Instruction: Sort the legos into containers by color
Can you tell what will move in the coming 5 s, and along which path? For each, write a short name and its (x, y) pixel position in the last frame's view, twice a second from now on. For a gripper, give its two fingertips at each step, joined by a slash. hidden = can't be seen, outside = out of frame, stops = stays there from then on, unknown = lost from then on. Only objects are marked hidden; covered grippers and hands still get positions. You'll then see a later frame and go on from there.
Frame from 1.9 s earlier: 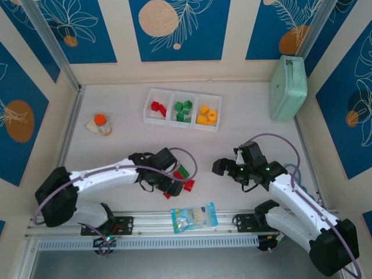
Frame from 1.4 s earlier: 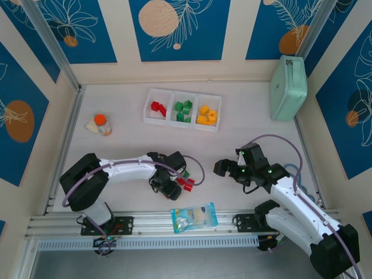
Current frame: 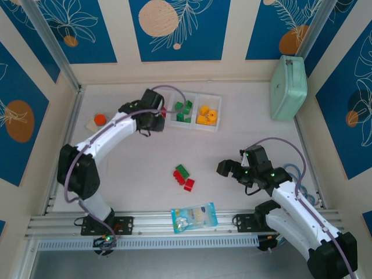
long red lego brick: (179, 177) (179, 177) (179, 177) (179, 177) (179, 177) (178, 178) (175, 179) (169, 182) (167, 183) (165, 173) (162, 148)
robot's left gripper: (154, 125)/(160, 126) (157, 109)/(162, 110) (154, 106)/(161, 106) (150, 105)/(165, 104) (146, 137)/(163, 134) (164, 168)/(182, 167) (167, 175)/(180, 176) (160, 177)/(172, 178) (164, 179)/(173, 180) (164, 178)/(170, 179) (156, 142)/(162, 142)
robot's right gripper: (220, 169)/(236, 176) (220, 169)/(237, 176) (219, 167)/(236, 174) (219, 169)/(236, 175) (211, 172)/(229, 175) (213, 167)/(232, 171) (221, 164)/(239, 170) stops

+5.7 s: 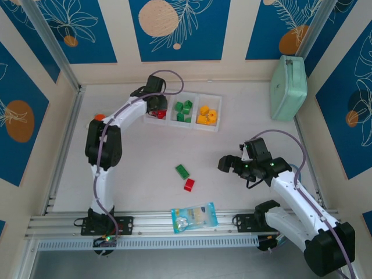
long green lego brick: (183, 171) (183, 171) (183, 171) (183, 171) (183, 171) (183, 171) (187, 158) (186, 110) (186, 105) (187, 109) (188, 113)
robot's left gripper: (157, 105)/(162, 104) (156, 102)/(165, 102) (149, 122)/(164, 120) (145, 155)/(161, 151) (123, 169)/(140, 166) (103, 166)/(122, 165) (113, 166)/(132, 169) stops
robot's right gripper: (222, 166)/(240, 172) (221, 165)/(240, 171) (221, 164)/(238, 169) (196, 170)/(214, 166) (178, 174)/(192, 163) (179, 174)/(190, 164) (184, 168)/(188, 164) (174, 106)/(179, 104) (173, 98)/(178, 97) (179, 98)/(187, 97) (179, 100)/(197, 98)

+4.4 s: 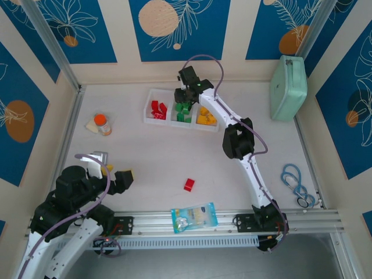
small red lego brick: (189, 185) (189, 185) (189, 185) (189, 185) (191, 187) (191, 189) (192, 190) (192, 189) (192, 191) (183, 156) (180, 131)
robot's left gripper: (113, 166)/(132, 169) (112, 165)/(132, 169) (114, 165)/(133, 169) (117, 165)/(136, 169) (121, 165)/(138, 171) stops
robot's right gripper: (179, 98)/(185, 97) (179, 99)/(195, 97) (184, 116)/(204, 113) (196, 160)/(217, 161) (192, 181)/(208, 180) (189, 185)/(200, 184) (186, 197)/(202, 193) (188, 187)/(200, 187) (191, 188)/(197, 188) (181, 152)/(187, 151) (201, 111)/(206, 110)

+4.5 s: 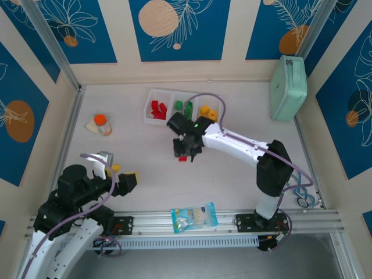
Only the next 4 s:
small red lego brick: (183, 156) (180, 131) (178, 106) (172, 99) (163, 104) (155, 108) stops
robot's left gripper: (120, 166)/(137, 172) (120, 166)/(138, 171) (119, 165)/(137, 171) (118, 164)/(136, 170) (118, 164)/(136, 169) (109, 160)/(130, 163) (103, 149)/(126, 145) (108, 145)/(130, 146) (106, 133)/(126, 134)
robot's right gripper: (181, 153)/(187, 153) (200, 111)/(206, 110) (194, 99)/(199, 98) (163, 97)/(167, 97) (155, 100)/(167, 100) (161, 99)/(178, 92) (231, 143)/(251, 139) (227, 138)/(246, 133) (235, 129)/(254, 128)

